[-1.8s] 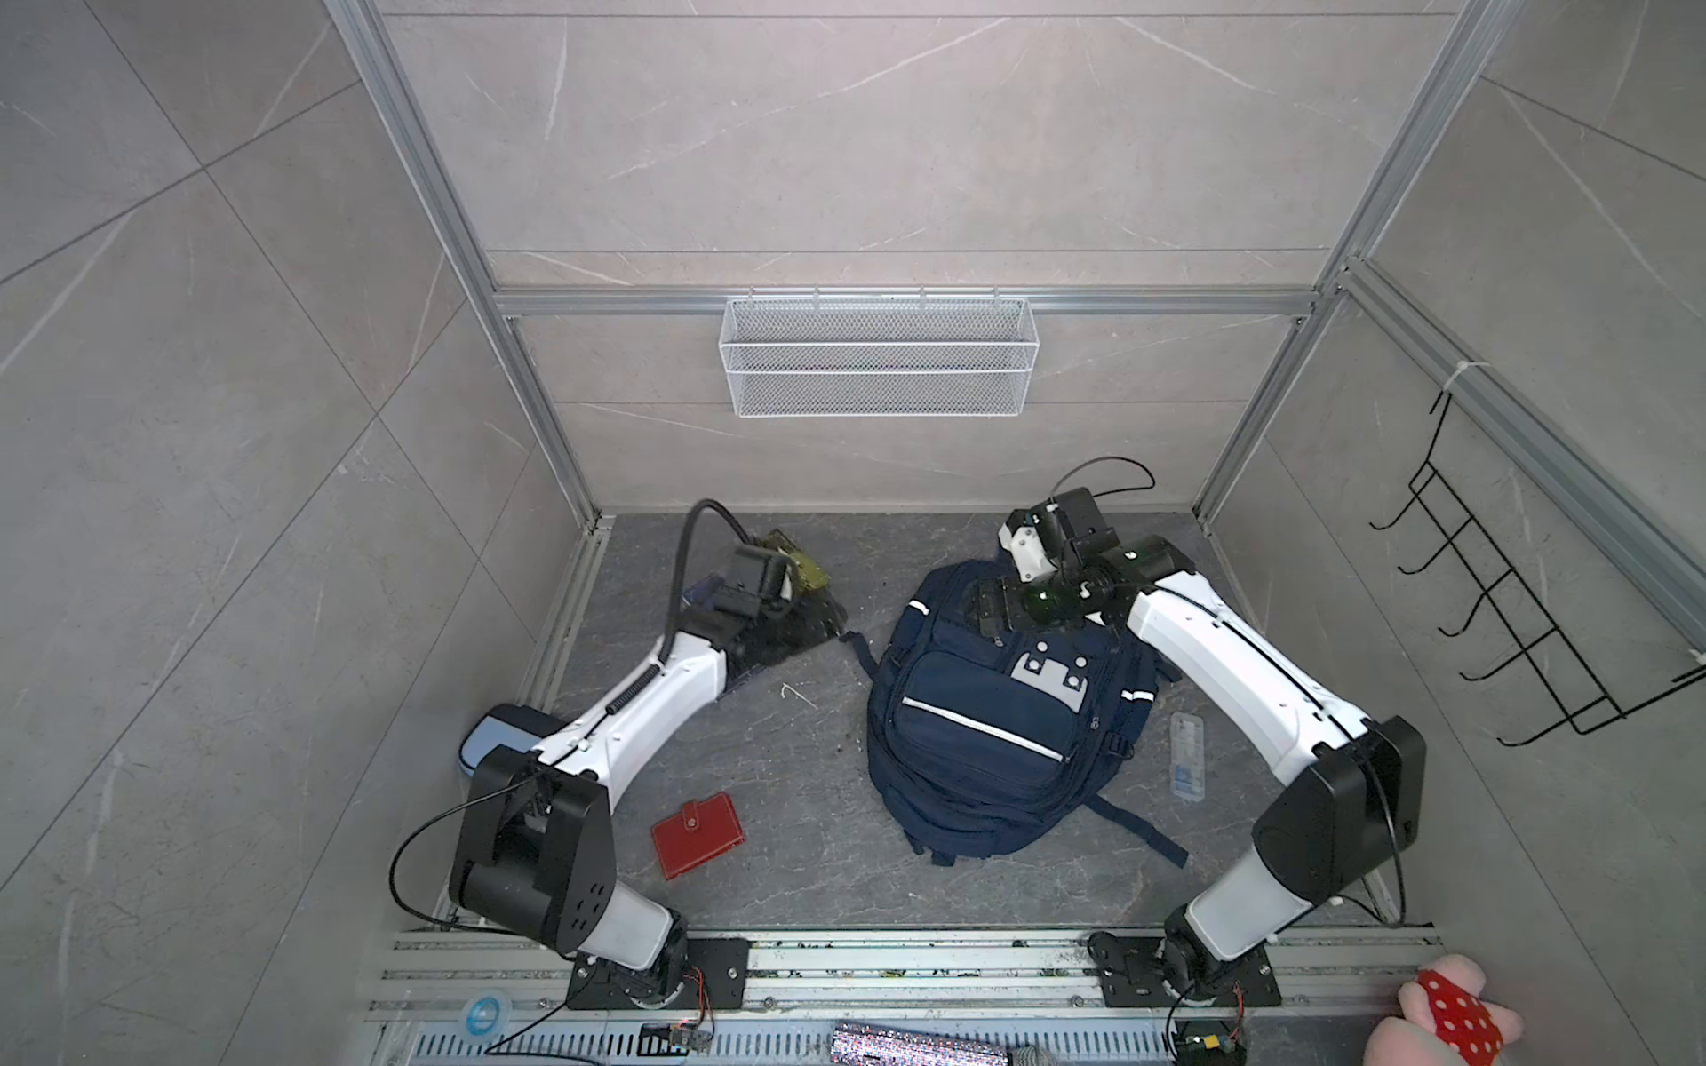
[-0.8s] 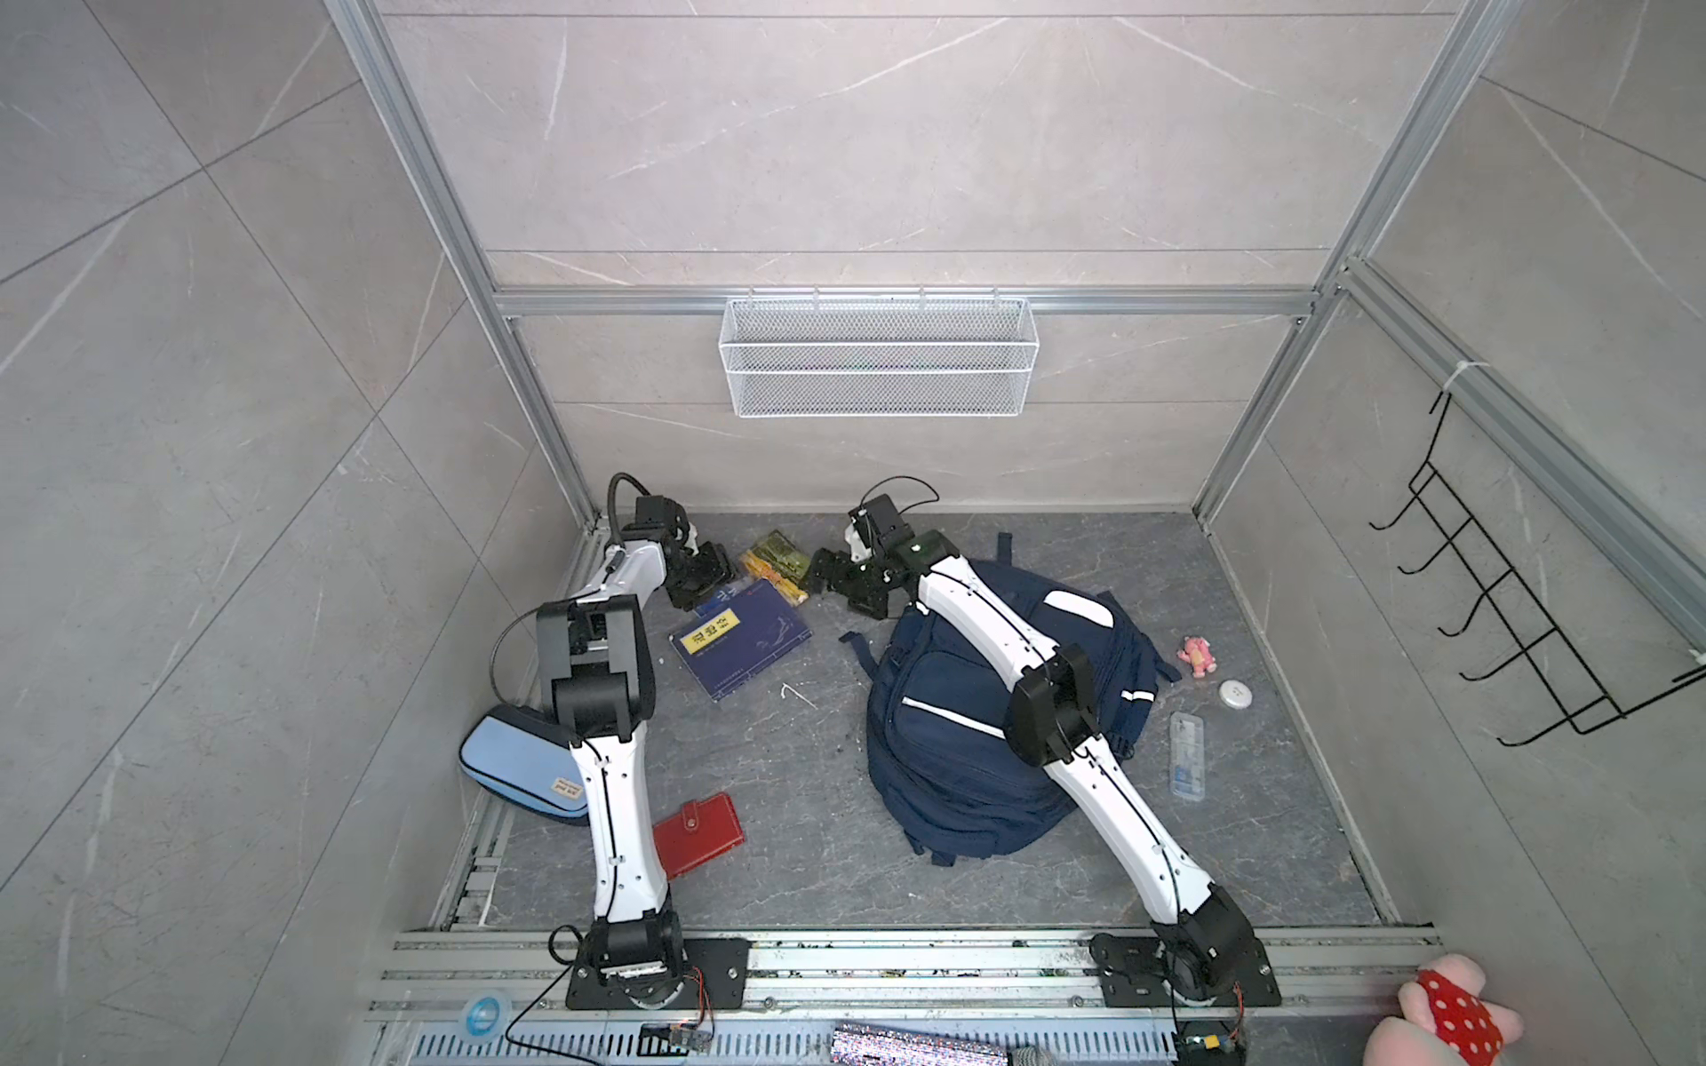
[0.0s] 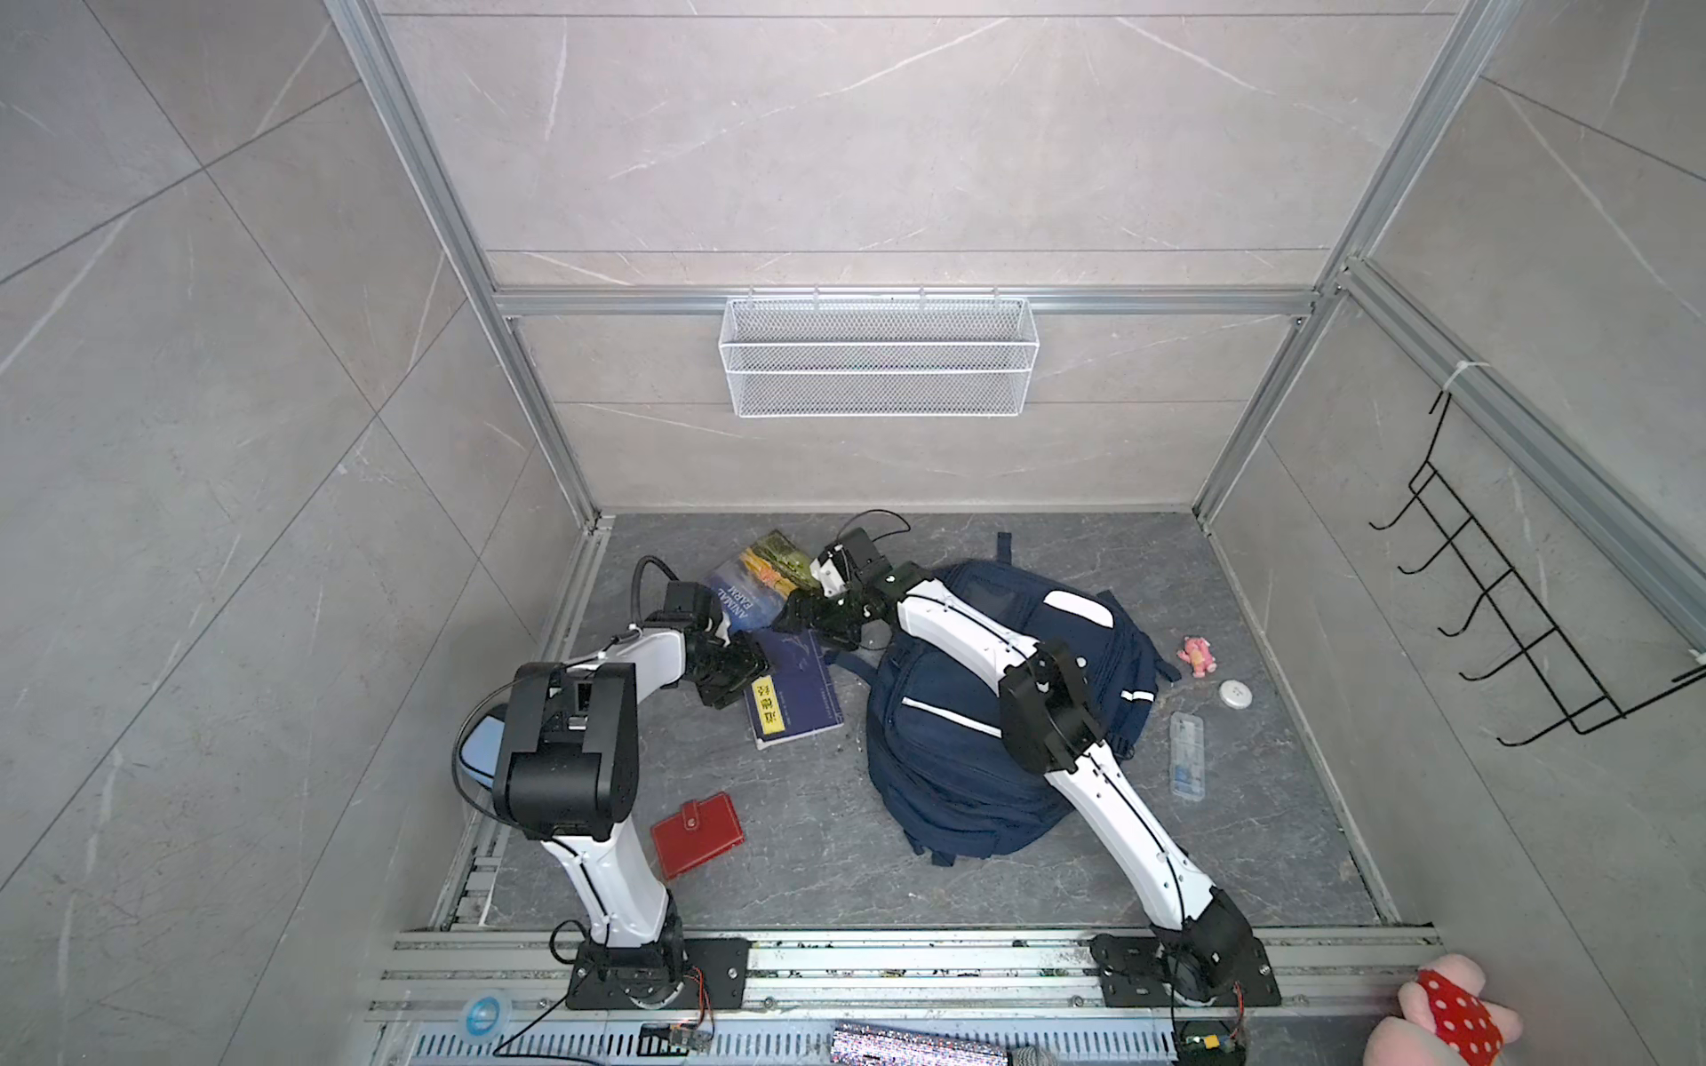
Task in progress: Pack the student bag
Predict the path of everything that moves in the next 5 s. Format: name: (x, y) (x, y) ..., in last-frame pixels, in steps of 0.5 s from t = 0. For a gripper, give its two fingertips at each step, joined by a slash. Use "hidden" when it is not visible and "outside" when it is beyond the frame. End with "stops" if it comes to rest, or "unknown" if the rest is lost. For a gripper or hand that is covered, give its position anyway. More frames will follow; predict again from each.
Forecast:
dark blue book with yellow label: (792, 685) (800, 730) stops
book with colorful landscape cover: (762, 581) (765, 584) (754, 587) (749, 589) (754, 592) (779, 598) (813, 601) (852, 591) (900, 568) (924, 562) (933, 563)
robot's left gripper: (755, 690)/(782, 668) (740, 691)/(784, 660) (708, 592)/(743, 561) (708, 561)/(732, 529) (721, 577)/(740, 542) (745, 600)/(765, 569) (779, 617)/(793, 599) (770, 605)/(797, 569) (818, 662)/(849, 629) (905, 661)/(943, 635) (909, 615)/(935, 595)
robot's right gripper: (773, 630)/(812, 643) (791, 665)/(827, 675) (765, 589)/(803, 607) (767, 599)/(804, 620) (766, 602)/(801, 624) (786, 589)/(818, 612) (817, 614)/(828, 622) (855, 596)/(860, 599) (910, 575)/(914, 578) (923, 571)/(925, 574) (934, 573)/(935, 577)

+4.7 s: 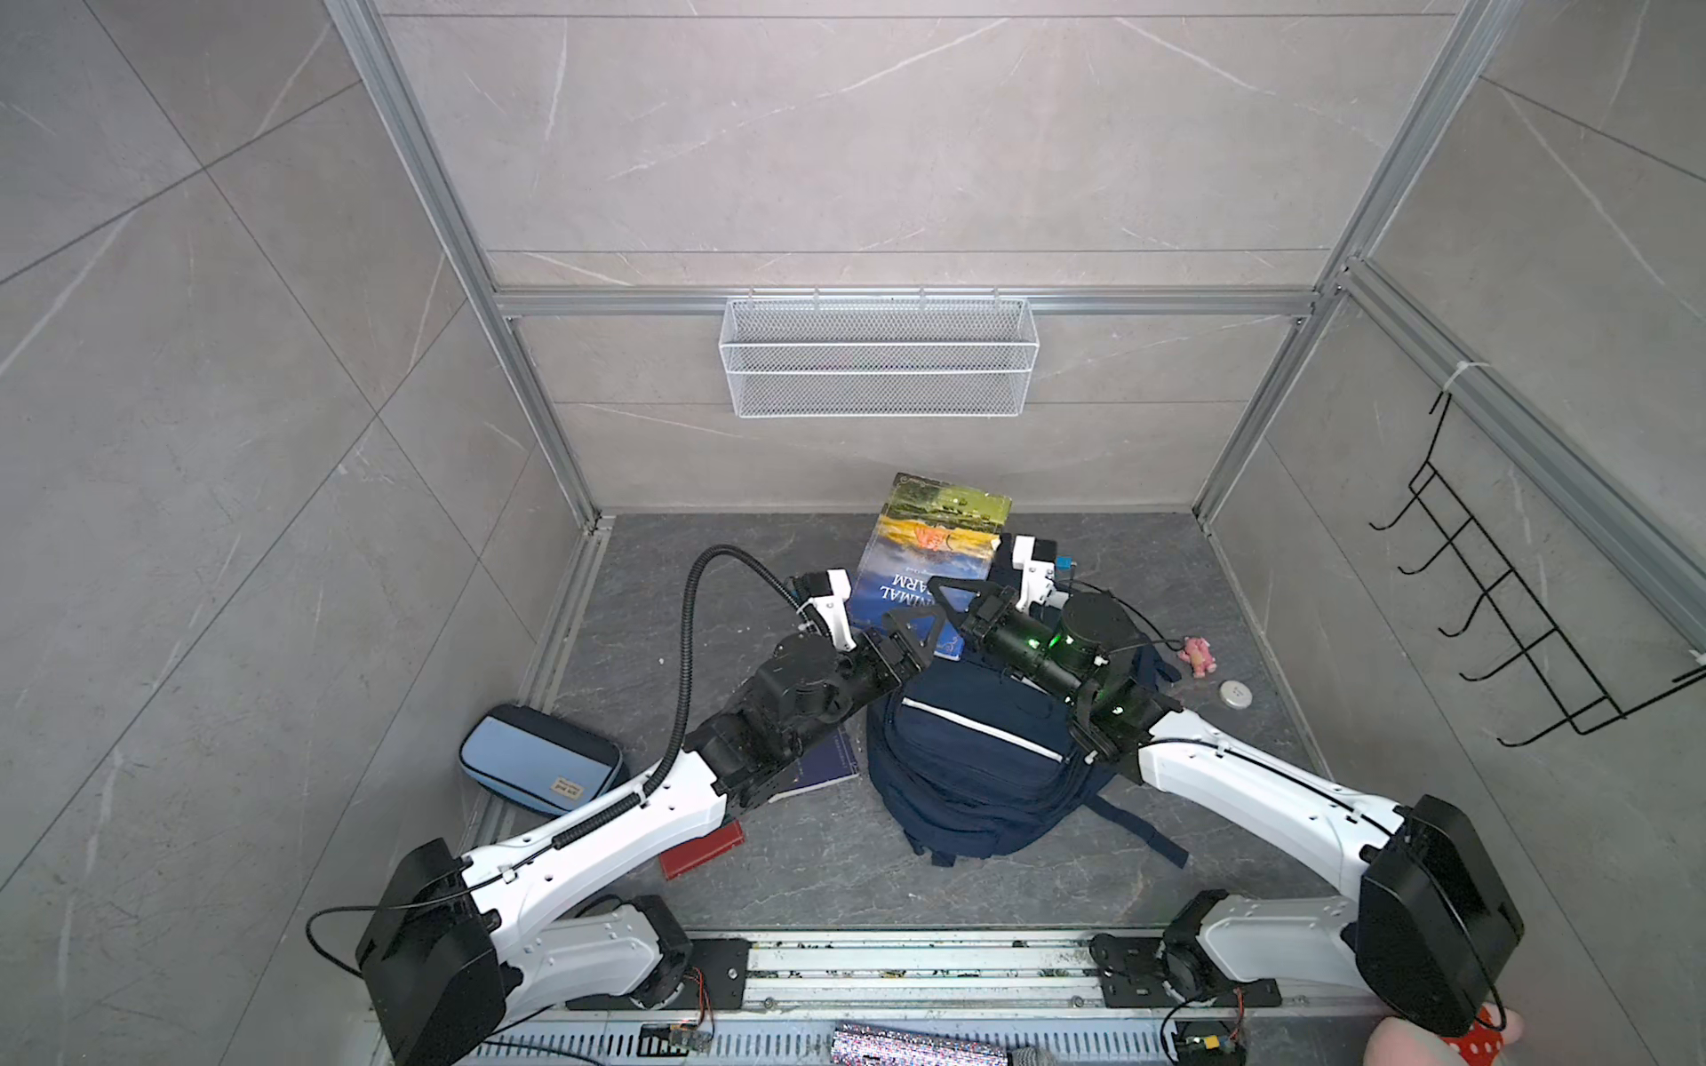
book with colorful landscape cover: (928, 565) (936, 562) (930, 572) (865, 648) (802, 738) (788, 766) (795, 759) (805, 744) (830, 713) (892, 671) (930, 639)
navy backpack: (1002, 706) (1002, 706) (1002, 706) (1002, 706) (1002, 706) (1004, 700) (1008, 691) (1003, 673) (976, 654) (952, 659) (938, 664)
robot's left gripper: (908, 635)/(942, 612) (914, 608)/(937, 591) (936, 602)/(939, 600) (841, 669)/(844, 668) (783, 777)/(787, 776) (764, 812)/(768, 810) (781, 801)/(785, 799) (796, 772)/(800, 771) (809, 735)/(813, 734) (887, 691)/(891, 689) (904, 653)/(907, 650)
robot's right gripper: (929, 581)/(931, 585) (937, 575)/(938, 579) (946, 583)/(947, 591) (943, 619)/(983, 620) (971, 765)/(1005, 715) (972, 782)/(997, 734) (975, 763)/(985, 744) (956, 714)/(958, 710) (955, 612)/(958, 609) (946, 607)/(949, 604) (938, 606)/(942, 603)

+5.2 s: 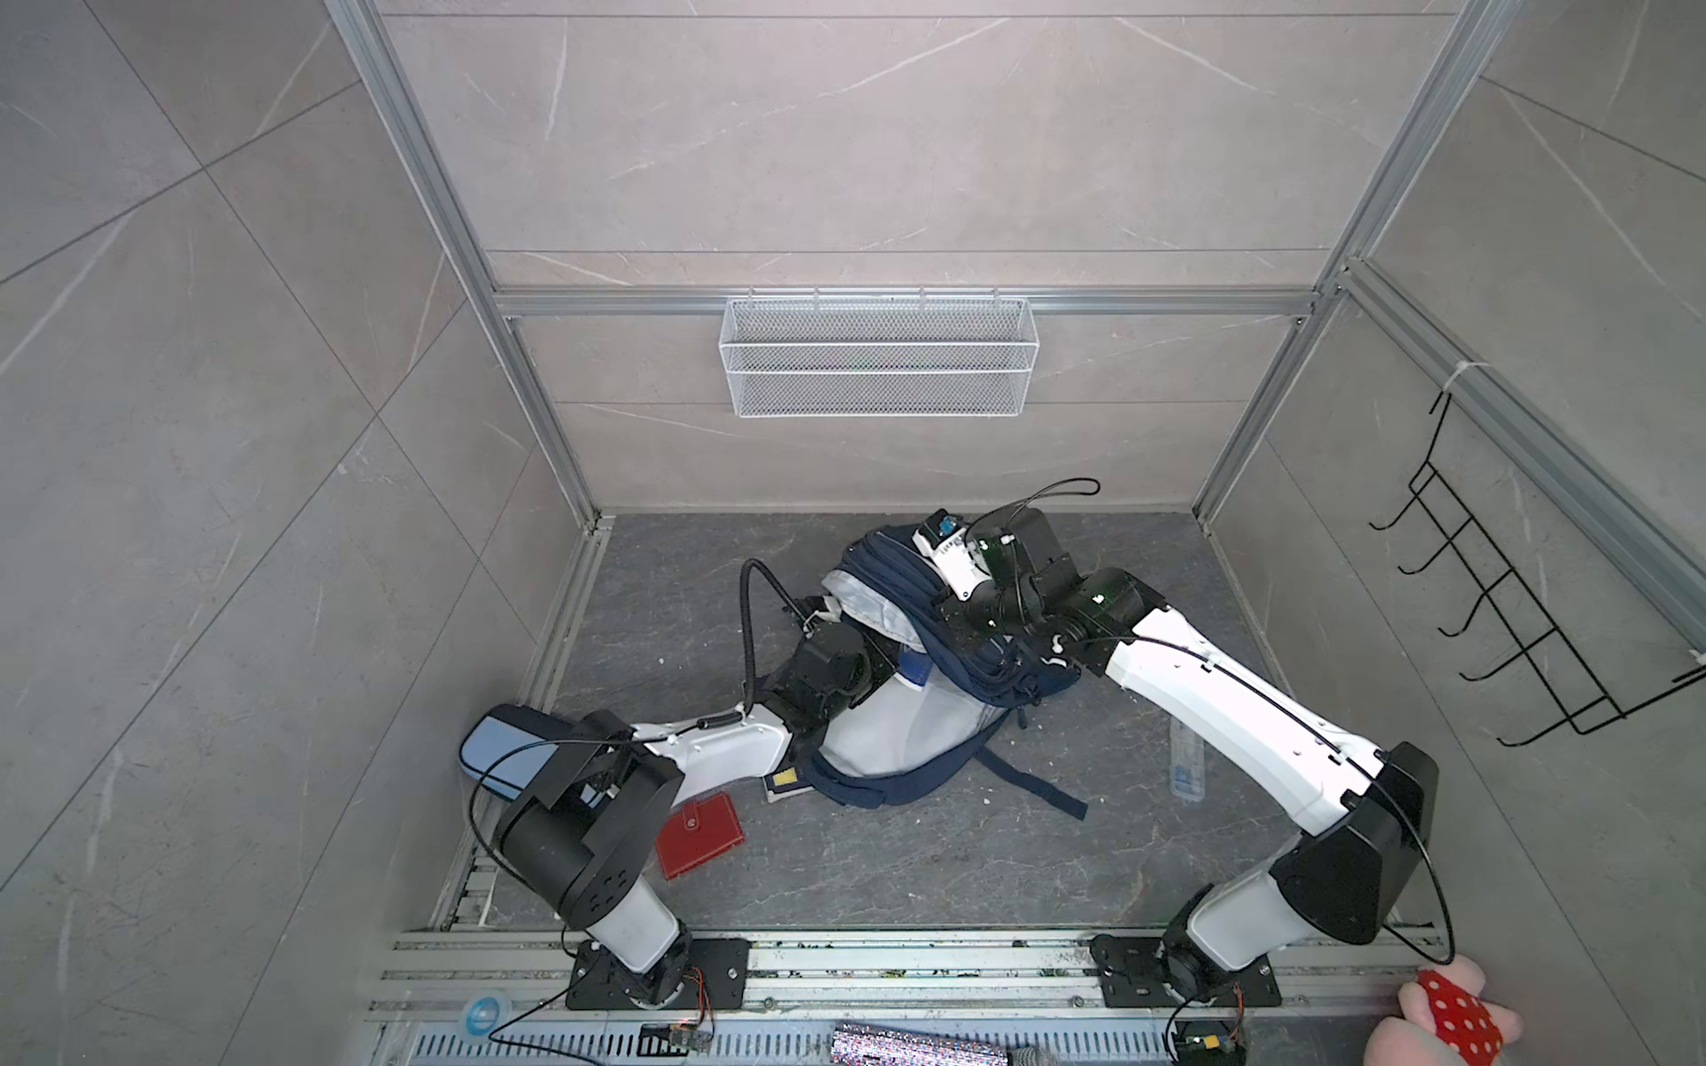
navy backpack: (933, 664) (933, 662) (933, 658) (938, 656) (946, 648) (970, 646) (994, 644) (1013, 642) stops
robot's left gripper: (895, 643)/(898, 641) (918, 633)/(921, 630) (926, 645)/(929, 642) (901, 658)/(940, 624) (845, 680)/(889, 647) (762, 774)/(806, 741) (730, 785)/(770, 748) (739, 778)/(780, 743) (748, 769)/(785, 738) (765, 745)/(788, 724) (769, 744)/(787, 727)
robot's right gripper: (933, 603)/(937, 600) (935, 596)/(938, 593) (945, 585)/(948, 583) (947, 583)/(951, 581) (955, 583)/(959, 581) (969, 636)/(973, 634) (901, 646)/(944, 625) (822, 736)/(861, 721) (809, 730)/(846, 722) (803, 717)/(837, 719) (808, 708)/(838, 713)

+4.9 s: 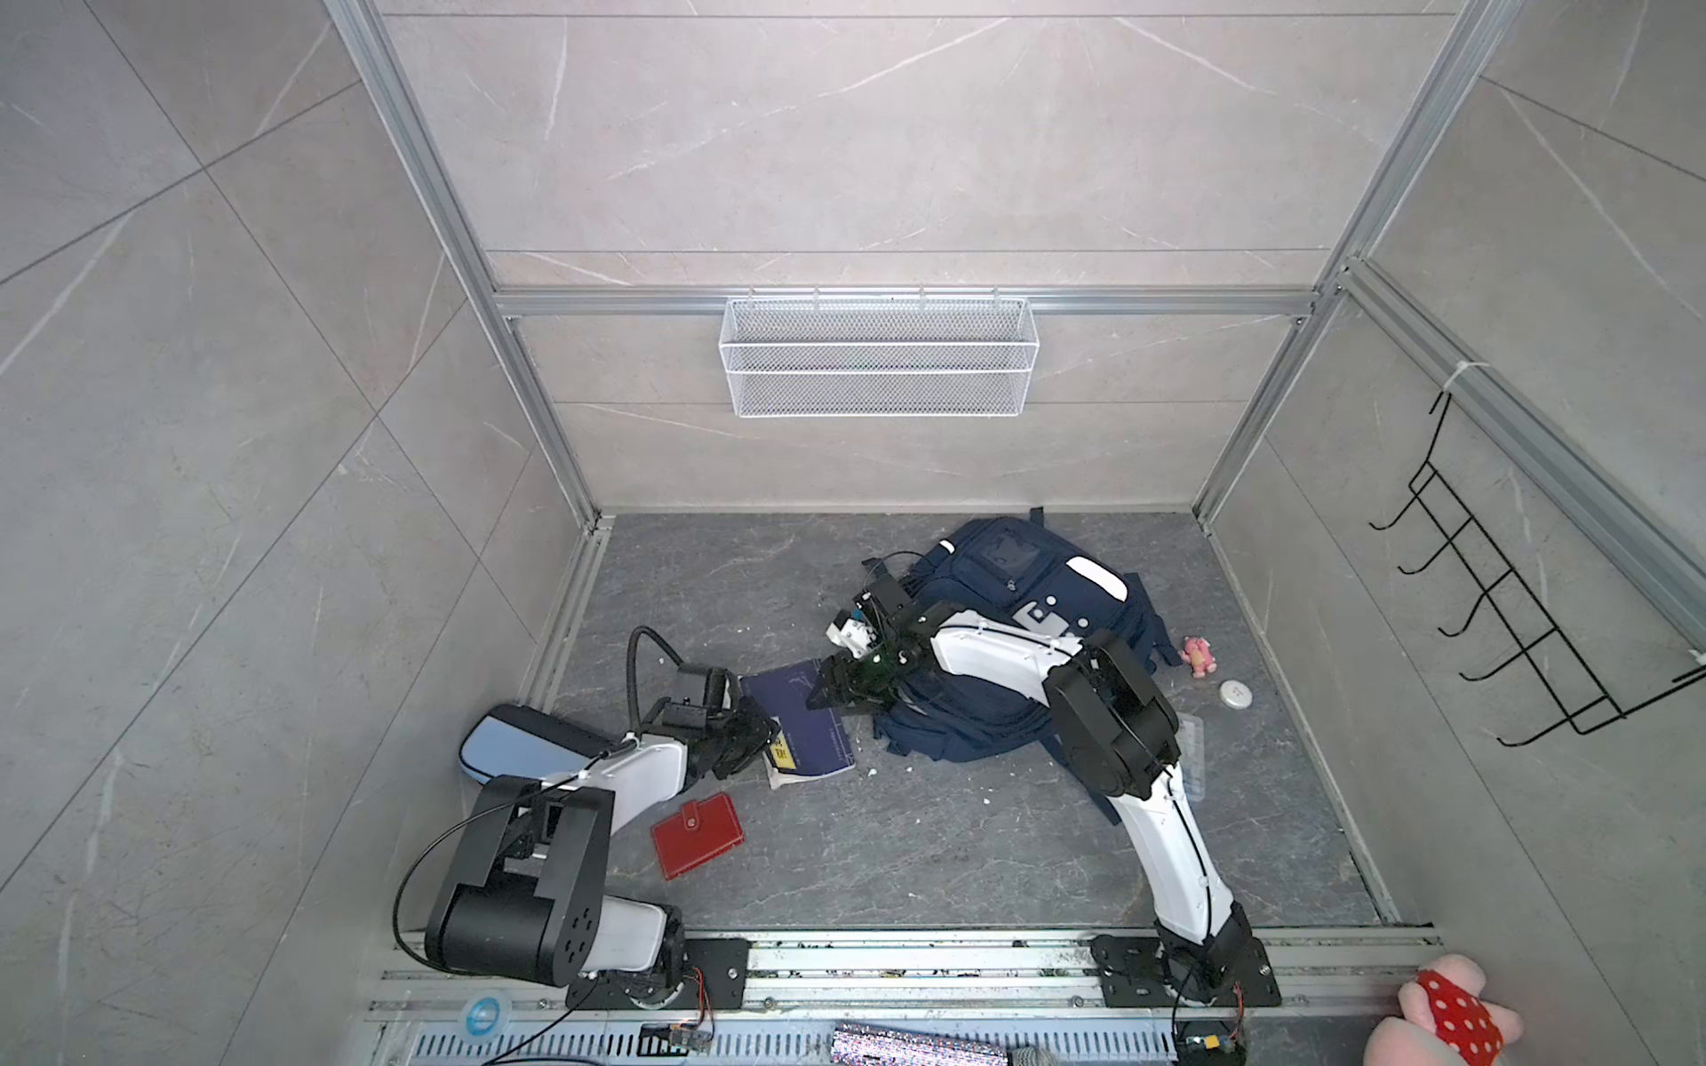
dark blue book with yellow label: (797, 722) (801, 723) (804, 725) (799, 665) (822, 634) (844, 615) (873, 551) (888, 465) (892, 463) (902, 471) (880, 492)
robot's left gripper: (772, 739)/(781, 730) (775, 751)/(787, 739) (782, 738)/(784, 737) (778, 673)/(780, 671) (797, 651)/(798, 650) (809, 645)/(810, 644) (782, 639)/(807, 620) (861, 579)/(885, 565) (860, 530)/(877, 517) (871, 512)/(877, 506) (880, 506)/(882, 504)
robot's right gripper: (807, 708)/(837, 713) (808, 710)/(836, 714) (809, 708)/(837, 712) (876, 600)/(906, 612) (867, 624)/(897, 640) (859, 630)/(865, 635) (898, 540)/(901, 542) (910, 453)/(911, 456) (904, 476)/(905, 479) (916, 490)/(917, 493) (905, 496)/(906, 500)

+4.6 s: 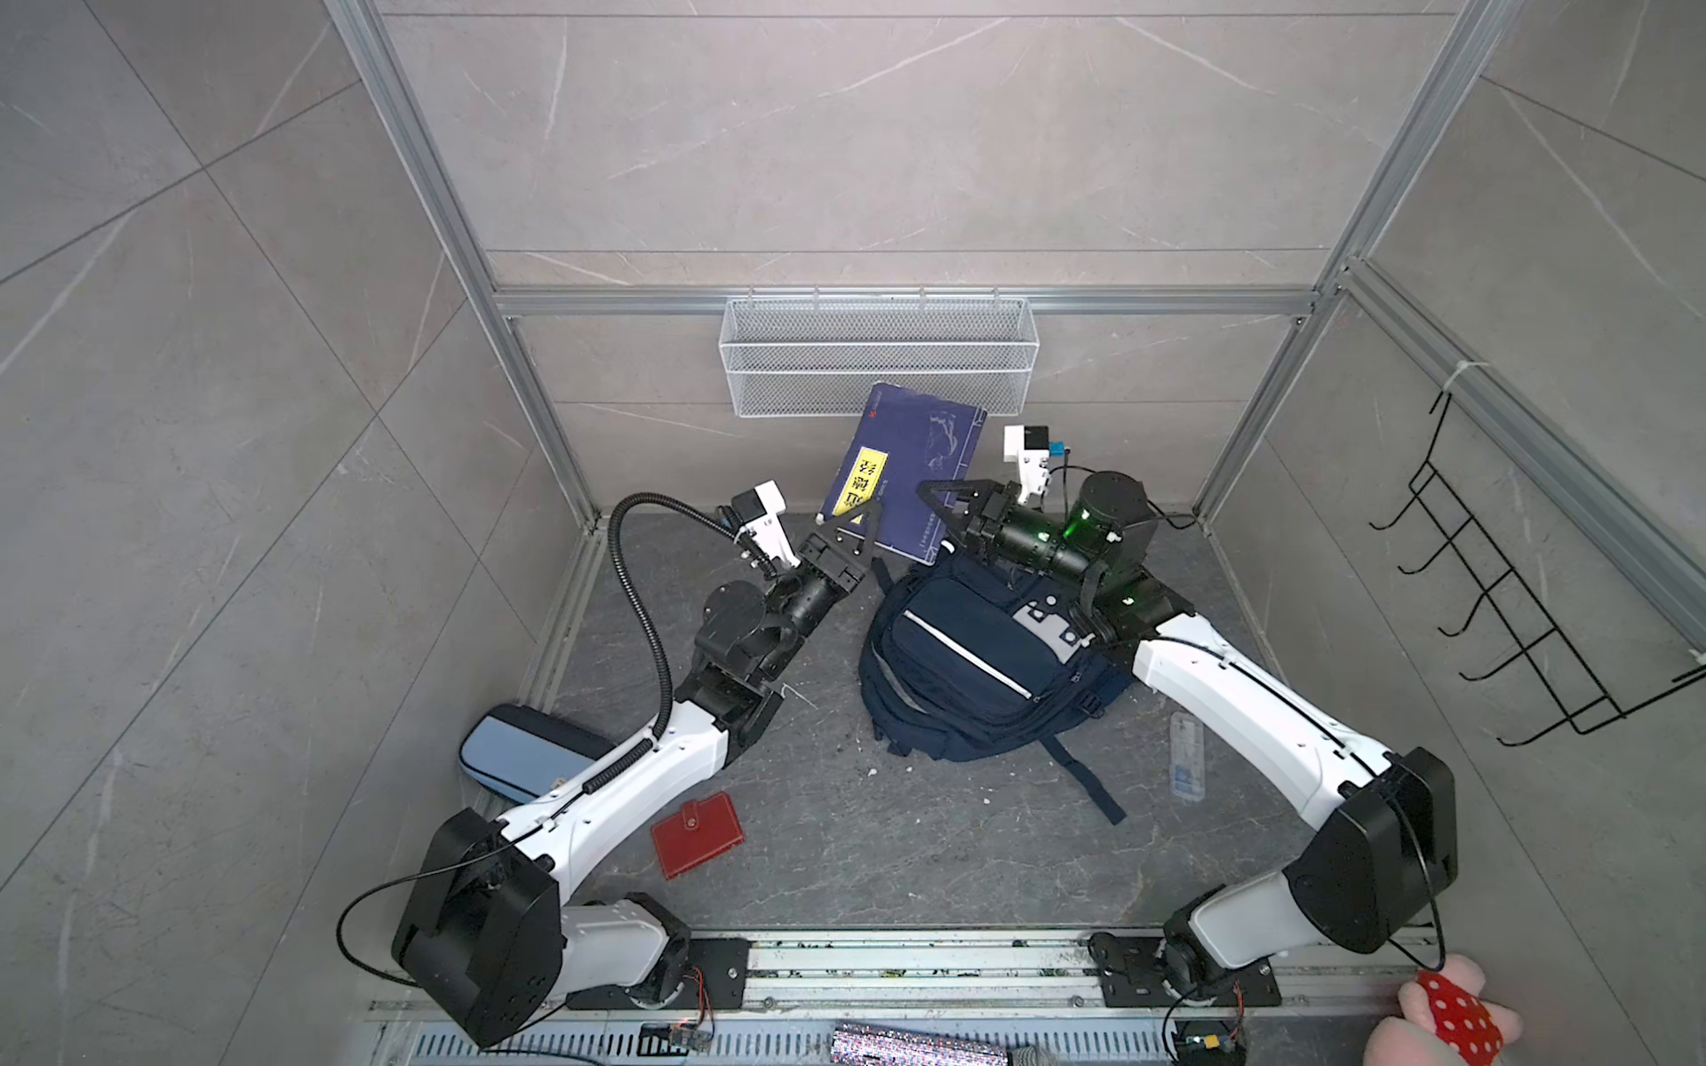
dark blue book with yellow label: (904, 472) (875, 497) (846, 523) (780, 617) (757, 699) (759, 723) (770, 723) (784, 720) (797, 717) (808, 717) (816, 720)
robot's left gripper: (872, 508)/(878, 502) (880, 505)/(881, 504) (850, 536)/(852, 534) (767, 640)/(769, 638) (749, 731)/(752, 728) (757, 745)/(759, 743) (764, 745)/(767, 742) (782, 738)/(785, 736) (794, 734)/(797, 731) (802, 732)/(804, 729) (808, 735)/(810, 732)
robot's right gripper: (917, 490)/(918, 494) (905, 496)/(906, 500) (889, 516)/(905, 529) (908, 596)/(961, 589) (894, 689)/(944, 660) (894, 696)/(928, 669) (901, 692)/(909, 684) (900, 691)/(910, 682) (915, 691)/(939, 679) (912, 691)/(942, 678) (925, 680)/(930, 678)

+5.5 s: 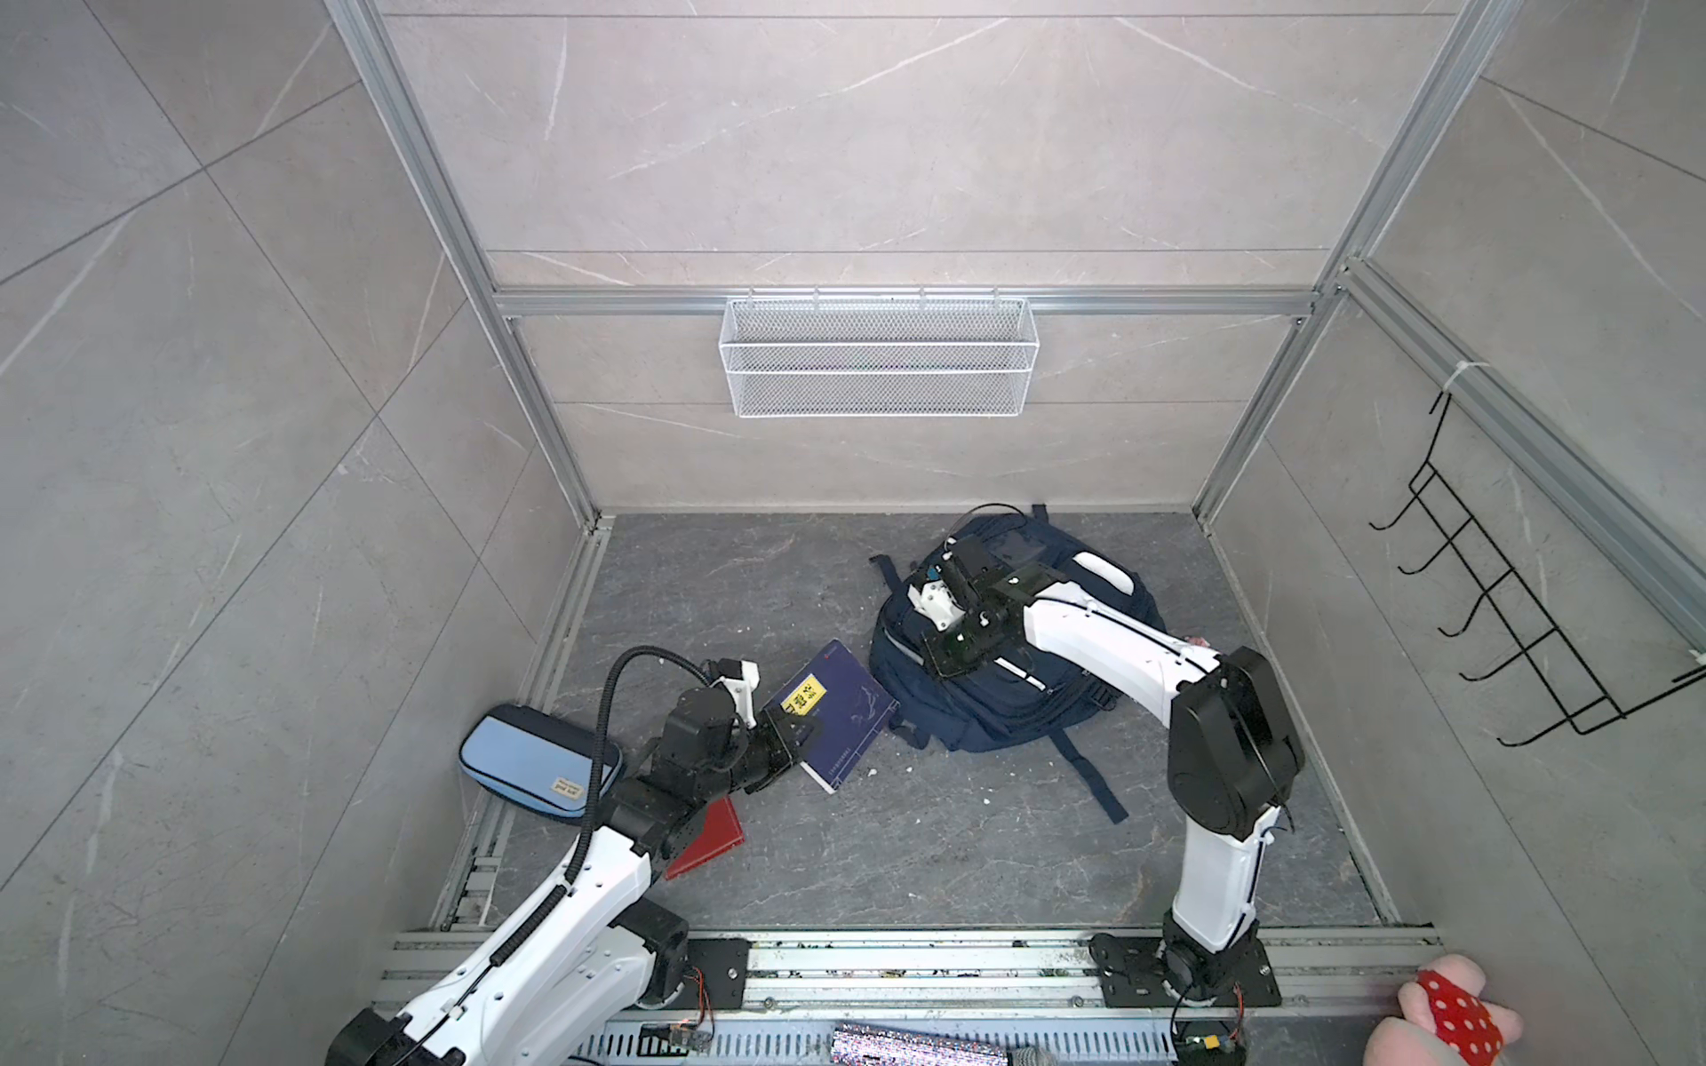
dark blue book with yellow label: (826, 714) (845, 701) (893, 688) (933, 675) (954, 669) (954, 669) (954, 669) hidden hidden hidden hidden
navy backpack: (1013, 634) (1000, 650) (965, 669) (958, 676) (954, 680) (954, 680) (951, 688) (953, 693) (968, 696) stops
robot's left gripper: (819, 728)/(822, 726) (834, 713)/(836, 711) (883, 700)/(886, 698) (934, 664)/(936, 661) (958, 660)/(960, 658) (933, 674)/(964, 650) (847, 726)/(886, 701) (772, 698)/(806, 667) (822, 610)/(859, 586) (863, 600)/(901, 579) (877, 624)/(906, 607)
robot's right gripper: (927, 669)/(929, 668) (924, 640)/(926, 639) (932, 559)/(935, 558) (918, 571)/(920, 569) (914, 573)/(917, 571) (915, 572)/(918, 571) (911, 583)/(914, 581) (916, 700)/(918, 698) (929, 701)/(956, 688) (1053, 661)/(1085, 681) (1043, 670)/(1074, 690)

